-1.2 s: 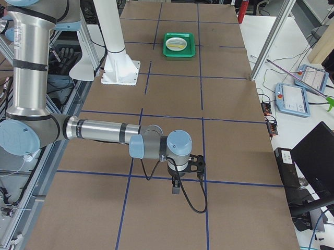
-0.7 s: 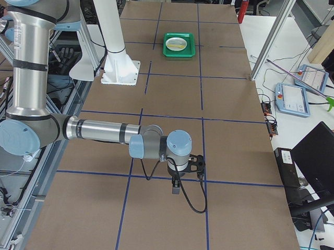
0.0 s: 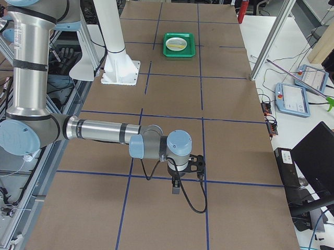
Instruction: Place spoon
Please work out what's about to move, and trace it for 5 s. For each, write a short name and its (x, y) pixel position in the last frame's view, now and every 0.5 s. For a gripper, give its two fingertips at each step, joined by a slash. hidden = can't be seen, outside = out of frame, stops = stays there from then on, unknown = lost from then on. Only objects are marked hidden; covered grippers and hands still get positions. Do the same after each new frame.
yellow plastic spoon: (176, 46) (176, 46) (176, 46) (176, 46) (176, 46) (176, 46) (176, 46) (178, 48) (181, 49) (180, 53) (180, 53)
right gripper: outside outside (178, 39)/(178, 41) (176, 43)/(176, 44) (176, 45)/(176, 46) (176, 46)/(176, 47) (176, 46)/(176, 47) (178, 48)/(178, 48) (180, 49)/(180, 50) (180, 49)/(180, 51) (186, 27)/(186, 29)

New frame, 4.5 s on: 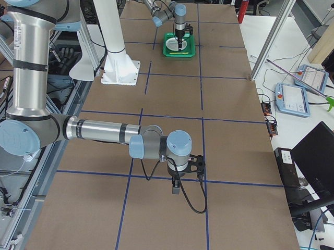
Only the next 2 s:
right gripper: (180, 49)/(180, 51) (187, 26)/(187, 27) (193, 4)/(193, 5) outside outside

